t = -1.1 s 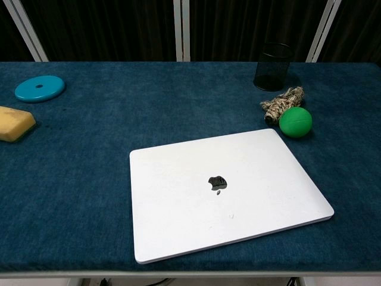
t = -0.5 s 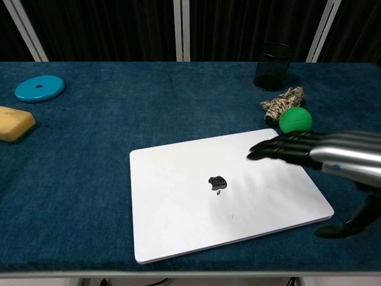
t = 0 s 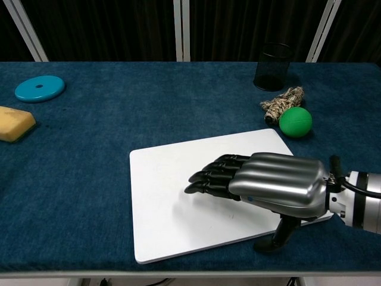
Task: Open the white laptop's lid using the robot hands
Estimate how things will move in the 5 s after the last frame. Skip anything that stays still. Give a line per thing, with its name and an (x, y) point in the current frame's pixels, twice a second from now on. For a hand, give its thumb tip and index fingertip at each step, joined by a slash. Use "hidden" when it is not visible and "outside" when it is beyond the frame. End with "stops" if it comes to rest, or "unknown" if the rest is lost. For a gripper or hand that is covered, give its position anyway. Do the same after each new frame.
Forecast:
white laptop: (221, 192) (217, 186) (210, 176) (201, 163) (195, 146) (192, 134) (190, 131) (190, 131) (193, 131) (194, 129) (193, 120)
beige rope bundle: (282, 104) (282, 104) (282, 104) (283, 104) (285, 101) hidden hidden hidden (289, 99) (289, 99) hidden
left robot hand: outside outside outside outside outside (26, 203)/(56, 146) (67, 197)/(98, 144) (91, 194)/(122, 146) (106, 196)/(136, 157) (112, 193)/(141, 161) (114, 191)/(142, 161)
right robot hand: (255, 247)/(185, 191) (240, 236)/(172, 183) (225, 224)/(161, 173) (208, 202)/(147, 151) (196, 163)/(135, 110) (193, 137)/(132, 84) (190, 129)/(129, 77) (191, 132)/(130, 83) (194, 144)/(137, 100) (196, 137)/(146, 96) (197, 96)/(151, 52)

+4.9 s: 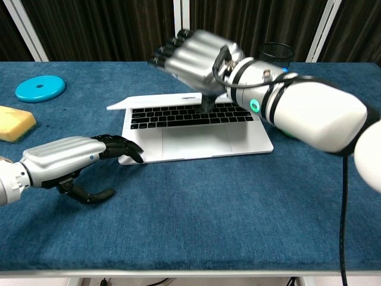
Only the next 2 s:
white laptop: (193, 126) (189, 99) (190, 84) (189, 82) (188, 83)
left robot hand: (114, 191)/(142, 161) (113, 192)/(142, 161) (113, 193)/(143, 162) (112, 194)/(142, 163) (108, 198)/(139, 164)
right robot hand: (198, 109)/(149, 61) (194, 45)/(161, 13) (199, 12)/(171, 0) (205, 5)/(175, 0) (202, 5)/(173, 0)

